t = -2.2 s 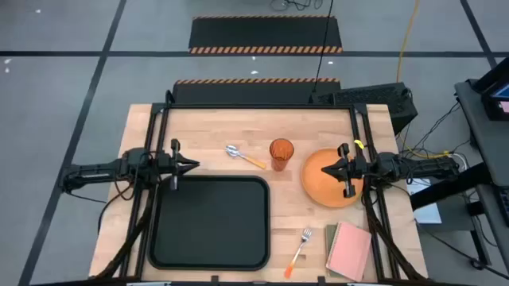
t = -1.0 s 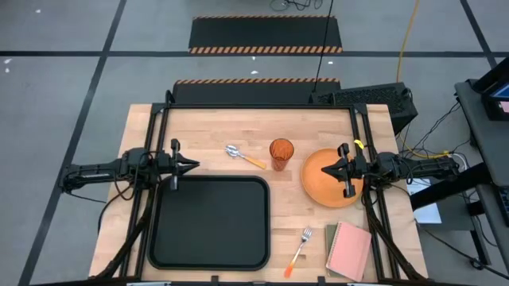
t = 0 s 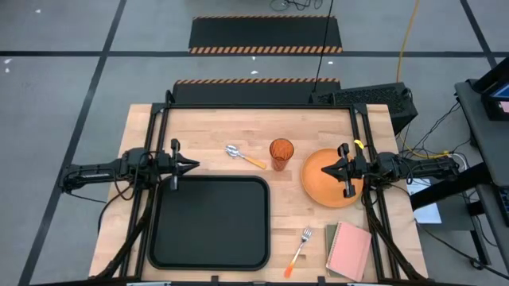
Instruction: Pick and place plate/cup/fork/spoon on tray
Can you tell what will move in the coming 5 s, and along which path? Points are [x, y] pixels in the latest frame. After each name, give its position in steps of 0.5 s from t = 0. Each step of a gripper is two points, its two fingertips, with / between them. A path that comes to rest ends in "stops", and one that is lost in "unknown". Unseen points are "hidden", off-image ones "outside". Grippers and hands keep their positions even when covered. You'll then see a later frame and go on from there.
robot's right gripper: [322, 169]/[322, 169] [322, 169]/[322, 169] [322, 169]/[322, 169] [322, 169]/[322, 169] [322, 169]/[322, 169] [325, 167]/[325, 167] [342, 153]/[342, 153] [326, 138]/[326, 138] [292, 130]/[292, 130] [280, 142]/[280, 142] [277, 158]/[278, 151]

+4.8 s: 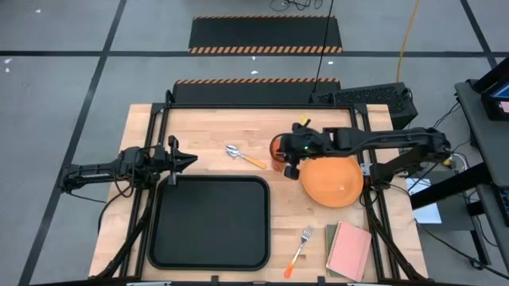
translucent orange cup: [281, 154] [281, 154] [281, 154] [281, 154] [275, 155] [268, 166] [267, 176] [267, 191] [268, 197] stops
robot's left gripper: [198, 158]/[198, 159] [198, 158]/[198, 159] [198, 158]/[198, 159] [198, 158]/[198, 159] [198, 156]/[198, 158] [208, 153]/[209, 154] [228, 164]/[228, 166] [254, 185]/[252, 196] [262, 198]/[258, 210] [266, 200]/[260, 211] [265, 206]/[263, 209]
robot's right gripper: [275, 154]/[276, 151] [279, 161]/[280, 152] [278, 163]/[279, 155] [278, 161]/[278, 160] [272, 163]/[272, 163] [269, 178]/[269, 178] [269, 190]/[269, 190] [270, 200]/[270, 199] [272, 209]/[272, 209] stops

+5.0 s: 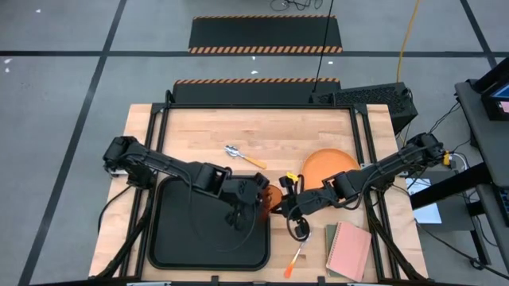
translucent orange cup: [267, 199] [265, 199] [236, 194] [209, 186] [181, 178] [180, 183] [178, 188] [173, 195] [168, 203] [163, 210] [161, 214]
robot's left gripper: [265, 206]/[263, 209] [259, 210]/[259, 211] [237, 204]/[237, 204] [203, 197]/[203, 197] [184, 188]/[184, 189] [183, 188]/[183, 188] [186, 196]/[187, 197] [182, 201]/[182, 202] [173, 210]/[173, 210] [165, 219]/[165, 220] [162, 223]/[162, 225]
robot's right gripper: [271, 211]/[271, 210] [264, 208]/[263, 194] [282, 209]/[282, 191] [287, 210]/[287, 192] stops

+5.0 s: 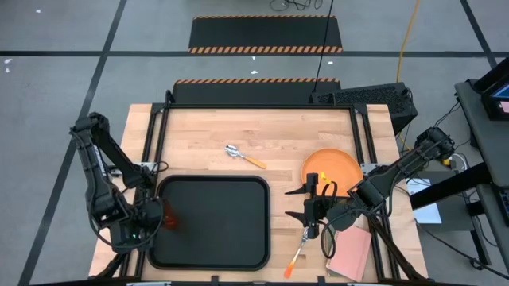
orange plate: [332, 177] [332, 177] [332, 177] [332, 177] [332, 177] [332, 177] [332, 177] [332, 177] [332, 176] [321, 183] [289, 184]
robot's left gripper: [162, 223]/[162, 225] [162, 220]/[163, 226] [171, 209]/[171, 216] [190, 197]/[190, 204] [213, 196]/[214, 203] [236, 200]/[235, 207] [248, 205]/[248, 212] [251, 207]/[250, 214] [255, 210]/[254, 217] [257, 212]/[255, 221] [263, 204]/[260, 221]
robot's right gripper: [285, 210]/[286, 193] [285, 211]/[286, 193] [289, 218]/[289, 200] [307, 219]/[309, 203] [318, 224]/[320, 209] [324, 220]/[326, 205] [329, 214]/[332, 200] [335, 208]/[337, 199] [334, 205]/[335, 204] [323, 209]/[323, 209] [300, 210]/[300, 210]

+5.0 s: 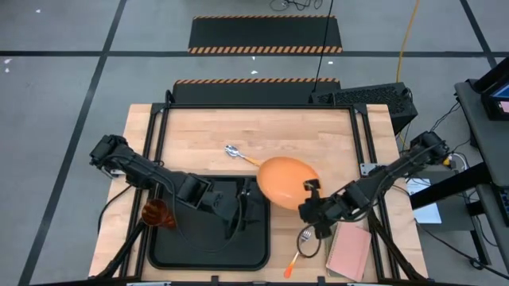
orange plate: [289, 184] [268, 187] [256, 189] [248, 193] [226, 205] [219, 212] [214, 215] [212, 215] [220, 216] [220, 222] [218, 221]
robot's left gripper: [263, 204]/[260, 221] [257, 210]/[254, 224] [254, 206]/[251, 218] [250, 219]/[250, 220] [229, 233]/[229, 234] [223, 239]/[223, 240] [222, 240]/[222, 242] [219, 241]/[219, 245] [219, 242]/[219, 247] [223, 240]/[223, 245] [229, 233]/[229, 238]
robot's right gripper: [300, 210]/[300, 210] [280, 215]/[280, 215] [276, 214]/[276, 214] [275, 215]/[274, 214] [279, 220]/[277, 211] [281, 222]/[278, 214] [282, 223]/[279, 215] [281, 223]/[279, 215] [281, 223]/[279, 215] [273, 216]/[271, 208] [257, 221]/[256, 218]

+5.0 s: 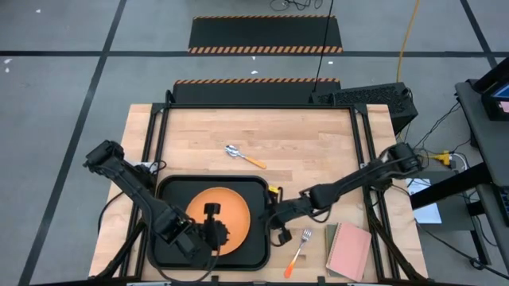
robot's left gripper: [229, 233]/[229, 238] [236, 214]/[236, 219] [238, 212]/[238, 217] [238, 212]/[238, 217] [238, 212]/[238, 217] [238, 214]/[237, 219] [232, 224]/[231, 229] [223, 249]/[221, 254] [219, 241]/[218, 246] [208, 219]/[208, 224] [194, 238]/[195, 243]
robot's right gripper: [257, 221]/[256, 218] [254, 216]/[254, 216] [250, 215]/[250, 215] [242, 219]/[242, 219] [244, 218]/[244, 218] [263, 210]/[263, 209] [273, 234]/[275, 230] [271, 259]/[273, 252] [267, 241]/[272, 233] [268, 232]/[273, 226] [278, 245]/[283, 242]

